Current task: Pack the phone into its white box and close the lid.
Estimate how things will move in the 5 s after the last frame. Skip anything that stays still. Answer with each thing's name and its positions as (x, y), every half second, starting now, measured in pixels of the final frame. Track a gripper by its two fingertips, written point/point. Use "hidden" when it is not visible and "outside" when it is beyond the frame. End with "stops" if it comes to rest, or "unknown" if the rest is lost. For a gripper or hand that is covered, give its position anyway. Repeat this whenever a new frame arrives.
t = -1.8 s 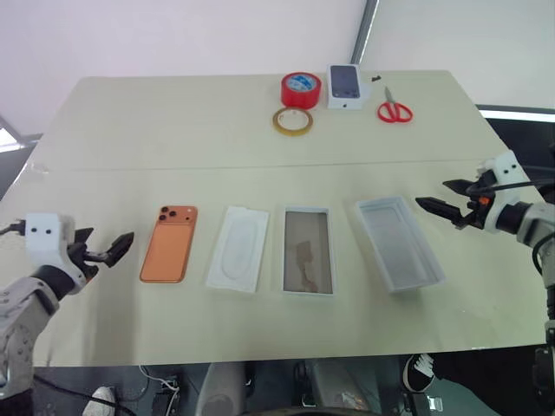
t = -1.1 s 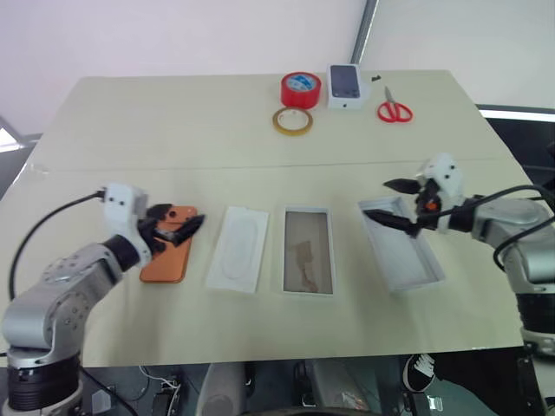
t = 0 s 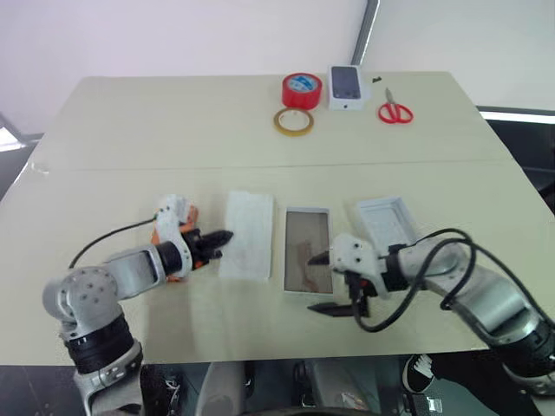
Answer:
orange phone: (169, 244) (169, 244) (169, 244) (169, 244) (169, 244) (169, 244) (169, 244) (169, 244) (169, 244) (182, 245) (189, 245)
white insert tray: (247, 235) (242, 201) (256, 200) (274, 205) (278, 212) stops
white box base with brown interior: (308, 250) (302, 239) (288, 225) (280, 217) stops
left gripper: (233, 233)/(225, 235) (227, 201)/(225, 204) (241, 199)/(239, 202) (260, 202)/(256, 206) (253, 194)/(236, 195) (228, 203)/(202, 195) (226, 229)/(203, 213) (215, 231)/(189, 216) (189, 230)/(162, 227) (198, 240)/(166, 243) (203, 245)/(177, 250)
right gripper: (307, 308)/(307, 263) (290, 281)/(292, 274) (296, 262)/(299, 242) (304, 246)/(308, 219) (303, 216)/(306, 202) (290, 197)/(292, 194) (282, 203)/(284, 199) (264, 206)/(266, 202) (230, 233)/(232, 229) (213, 250)/(215, 245) (211, 252)/(212, 248)

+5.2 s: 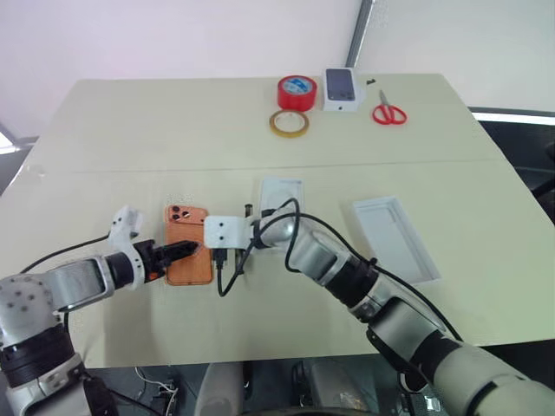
orange phone: (188, 245) (194, 239) (228, 218) (277, 206) (284, 212) (283, 214) (293, 216) (317, 228) (359, 256) (356, 252) (356, 252)
white insert tray: (281, 213) (281, 213) (281, 213) (281, 213) (281, 213) (281, 213) (293, 216) (317, 228) (359, 256) (356, 252) (356, 252)
white box base with brown interior: (282, 215) (282, 215) (282, 215) (282, 215) (282, 215) (282, 215) (293, 217) (317, 229) (358, 257) stops
white box lid with orange phone picture: (399, 244) (399, 244) (399, 244) (399, 244) (399, 244) (399, 244) (404, 246) (407, 248) (421, 251) stops
left gripper: (199, 245)/(177, 250) (192, 237)/(186, 241) (225, 215)/(221, 219) (274, 202)/(270, 205) (300, 196)/(272, 205) (244, 192)/(222, 190) (253, 210)/(248, 208) (293, 240)/(289, 237) (334, 264)/(330, 262) (329, 256)/(324, 254) (327, 256)/(323, 253)
right gripper: (211, 252)/(212, 248) (228, 234)/(230, 230) (281, 218)/(284, 215) (330, 211)/(334, 209) (332, 214)/(336, 211) (325, 217)/(329, 214) (319, 217)/(321, 213) (338, 231)/(340, 226) (380, 257)/(382, 254) (378, 262)/(381, 257) (393, 257)/(401, 238)

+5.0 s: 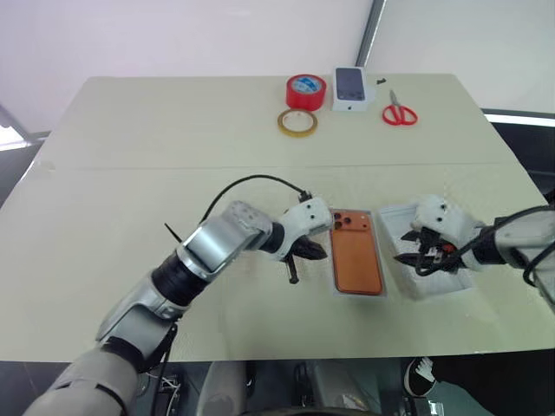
white box lid with orange phone picture: (423, 250) (423, 250) (416, 227) (354, 232) (311, 237) (338, 244) (345, 248) (348, 248) (356, 247) (360, 248) (360, 250)
left gripper: (327, 256)/(323, 253) (310, 263)/(306, 262) (299, 244)/(295, 243) (291, 238)/(286, 238) (297, 243)/(293, 242) (319, 241)/(315, 240) (308, 233)/(304, 232) (317, 247)/(312, 245) (325, 243)/(322, 242) (331, 242)/(328, 242) (337, 241)/(333, 240)
right gripper: (393, 257)/(401, 238) (394, 262)/(411, 248) (398, 236)/(405, 236) (341, 230)/(348, 232) (304, 228)/(310, 231) (359, 223)/(361, 219) (381, 231)/(378, 221) (376, 240)/(376, 236) (382, 247)/(384, 243) (388, 251)/(389, 248) (383, 261)/(385, 259)

